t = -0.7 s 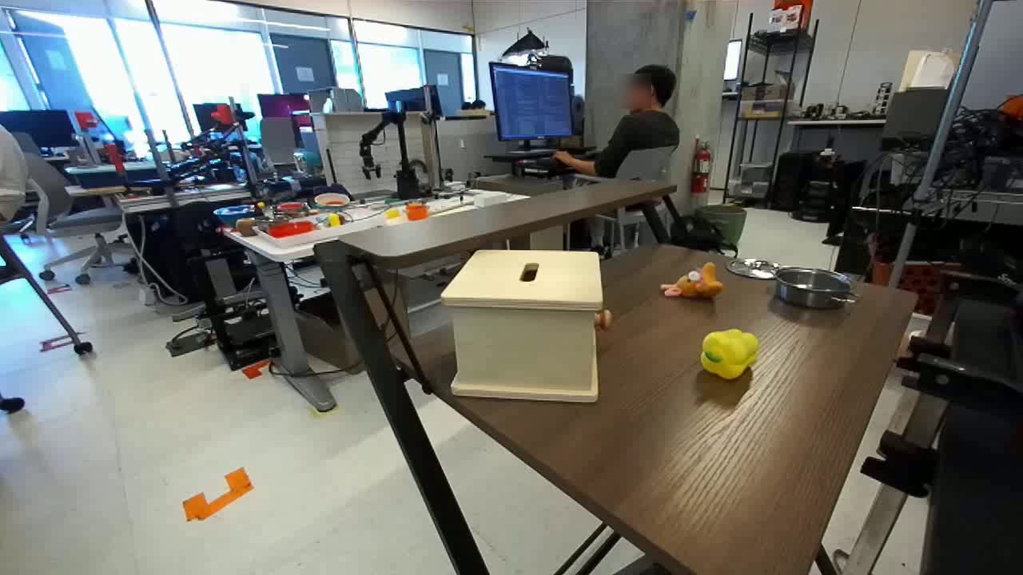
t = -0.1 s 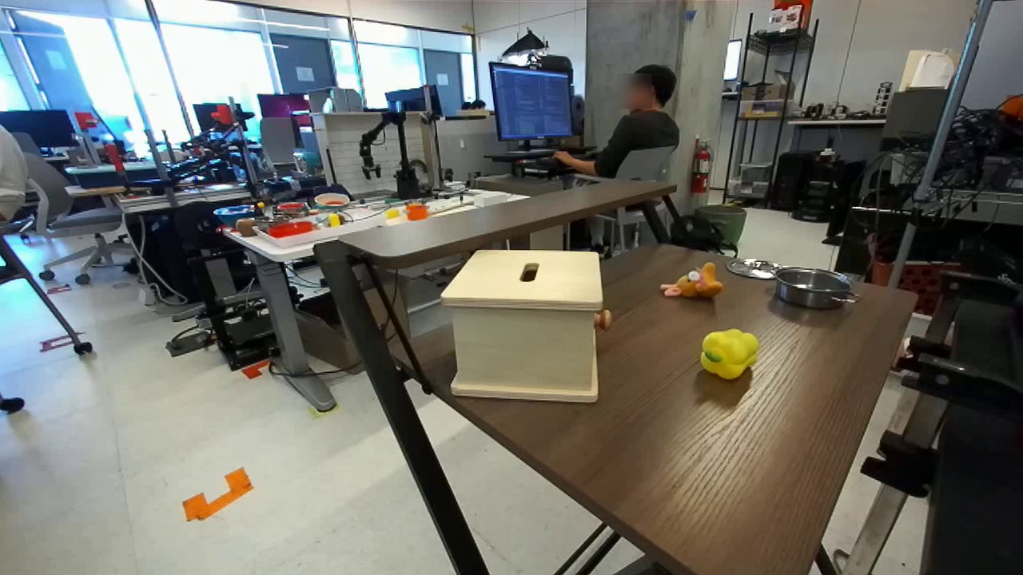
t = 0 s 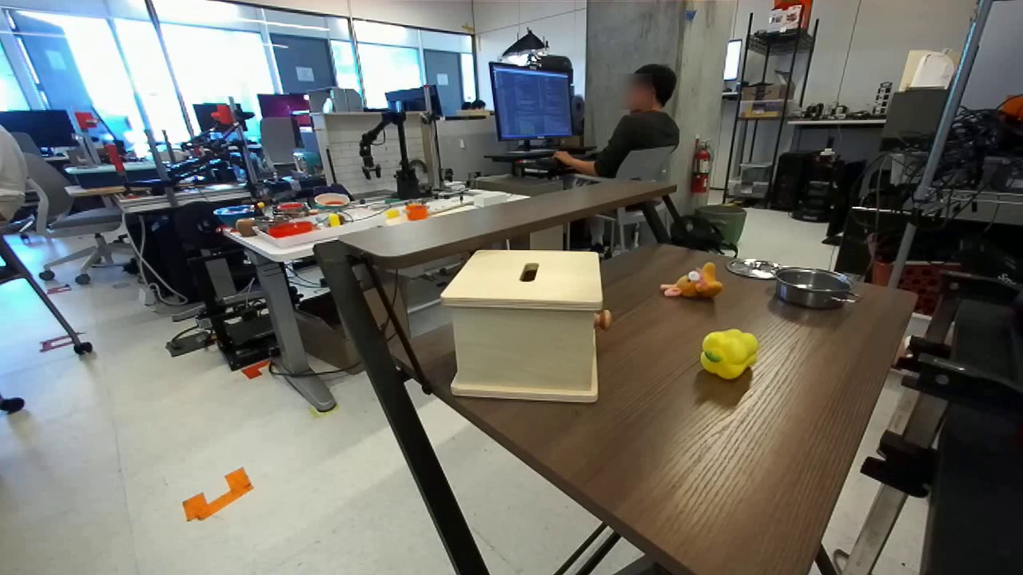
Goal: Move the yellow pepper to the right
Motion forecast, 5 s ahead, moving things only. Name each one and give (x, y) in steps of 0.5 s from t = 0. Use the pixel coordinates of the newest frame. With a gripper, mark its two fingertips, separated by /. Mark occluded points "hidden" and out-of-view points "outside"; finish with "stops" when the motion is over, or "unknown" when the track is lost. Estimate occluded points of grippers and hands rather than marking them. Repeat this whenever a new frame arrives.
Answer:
yellow bell pepper: (729, 353) (729, 353) (729, 353) (729, 353) (729, 353) (729, 353) (729, 353) (729, 353) (728, 347) (726, 333) (724, 319)
gripper: outside (862, 20)/outside (796, 163)/(714, 139) (848, 202)/(756, 190) (844, 199)/(751, 184) (802, 230)/(716, 206) (766, 309)/(685, 274) (759, 347)/(679, 306) (764, 359)/(691, 321) (752, 372)/(711, 350) (736, 339)/(700, 316)

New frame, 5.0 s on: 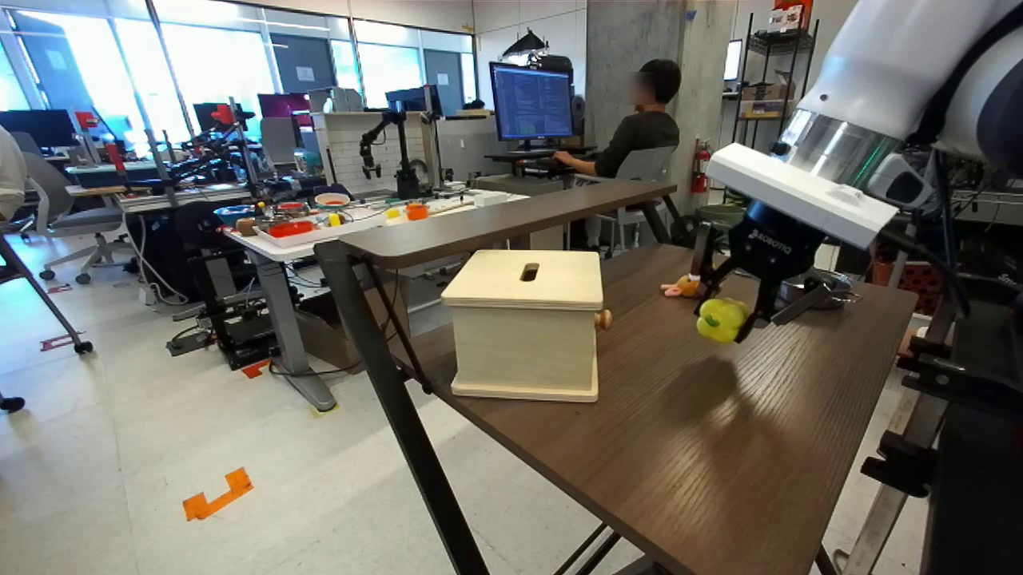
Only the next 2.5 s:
yellow bell pepper: (724, 319) (724, 262) (727, 241) (732, 238) (736, 235) (717, 247)
gripper: (736, 339)/(700, 316) (730, 274)/(702, 253) (744, 247)/(720, 229) (751, 237)/(729, 221) (751, 247)/(730, 234) (725, 260)/(704, 248)

